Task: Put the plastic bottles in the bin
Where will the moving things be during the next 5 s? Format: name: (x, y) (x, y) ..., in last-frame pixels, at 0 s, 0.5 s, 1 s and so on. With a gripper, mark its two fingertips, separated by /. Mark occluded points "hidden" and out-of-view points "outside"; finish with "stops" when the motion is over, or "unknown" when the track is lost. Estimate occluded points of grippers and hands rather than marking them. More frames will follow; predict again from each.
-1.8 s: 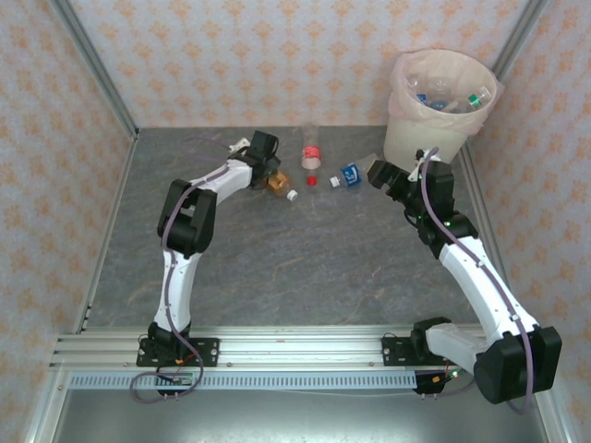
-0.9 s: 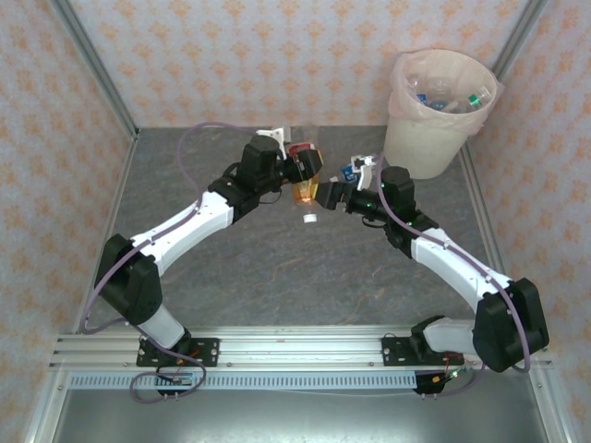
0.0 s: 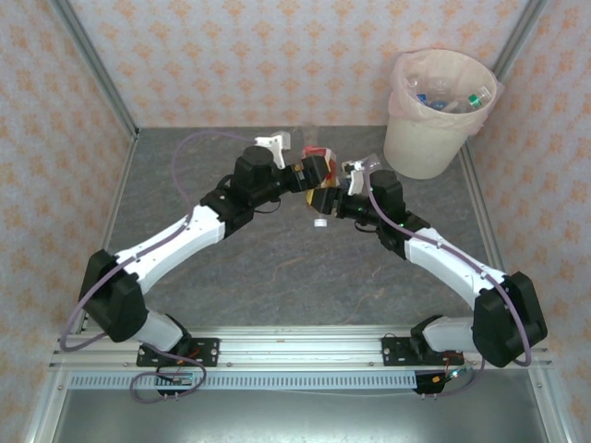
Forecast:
amber tea bottle with white cap: (319, 182) (357, 128) (416, 67) (435, 67) (445, 67) (442, 69) stops
clear bottle with blue label: (357, 172) (357, 172) (357, 172) (357, 172) (357, 172) (357, 172) (357, 172) (357, 172) (363, 172) (406, 101) (427, 90)
robot's left gripper: (300, 168)/(326, 162) (261, 177)/(288, 171) (245, 191)/(276, 184) (247, 191)/(278, 185) (256, 194)/(287, 190) (259, 198)/(289, 191) (266, 203)/(295, 194) (265, 204)/(294, 196) stops
robot's right gripper: (309, 195)/(321, 195) (331, 167)/(348, 169) (395, 77)/(413, 86) (446, 43)/(459, 63) (446, 42)/(463, 73) (412, 74)/(433, 100) (362, 151)/(386, 171) (359, 153)/(378, 174) (363, 164)/(373, 176) (397, 78)/(413, 89) (457, 54)/(477, 76)

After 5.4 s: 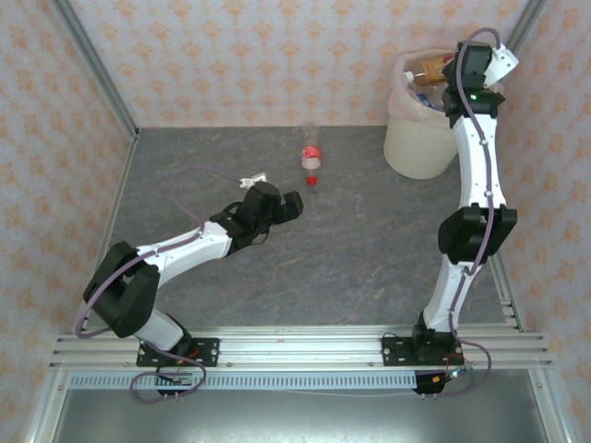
clear bottle with red label: (311, 153) (311, 153) (311, 153) (311, 153) (323, 147) (350, 148) (381, 162) (397, 156) (426, 116) (456, 75) (469, 63)
robot's left gripper: (266, 209)/(295, 200) (283, 189)/(313, 182) (295, 182)/(320, 177) (305, 180)/(321, 178) (303, 191)/(311, 191) (340, 185)/(347, 188) (356, 203)/(361, 207) (345, 196)/(363, 211) (306, 193)/(333, 206) (293, 193)/(322, 204) (290, 193)/(319, 203)
robot's right gripper: (466, 66)/(491, 94) (420, 84)/(446, 106) (402, 125)/(424, 145) (407, 140)/(432, 159) (397, 154)/(421, 173) (372, 150)/(388, 167) (372, 141)/(384, 153) (395, 137)/(406, 145) (473, 69)/(492, 80) (469, 28)/(487, 35) (455, 47)/(471, 48)

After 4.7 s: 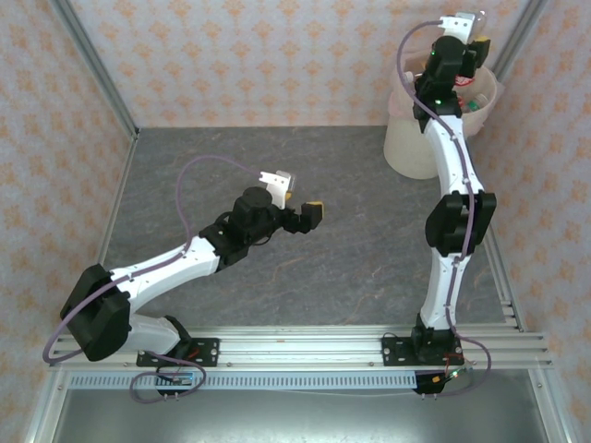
amber tea bottle with white cap: (439, 70) (440, 70) (441, 71) (443, 71) (440, 77) (436, 82) (433, 87) stops
clear bottle with red label: (468, 59) (470, 66) (472, 73) (476, 78) (470, 91) (464, 105) (459, 116) stops
cream bin with pink liner: (437, 113) (437, 113) (437, 113) (439, 113) (435, 119) (432, 124) (429, 128) stops
robot's left gripper: (291, 194)/(320, 204) (290, 194)/(319, 203) (297, 197)/(325, 206) (298, 199)/(326, 207) (298, 199)/(326, 207) (297, 200)/(325, 208) (293, 200)/(321, 208) (267, 185)/(298, 190) (162, 189)/(199, 177) (154, 217)/(188, 208) (176, 214)/(208, 210)
robot's right gripper: (465, 36)/(482, 39) (460, 47)/(476, 48) (449, 63)/(467, 64) (477, 61)/(495, 66) (469, 65)/(486, 70) (442, 79)/(460, 86) (446, 89)/(472, 103) (463, 78)/(497, 100) (466, 145)/(498, 170) (425, 206)/(454, 223) (405, 203)/(435, 213)

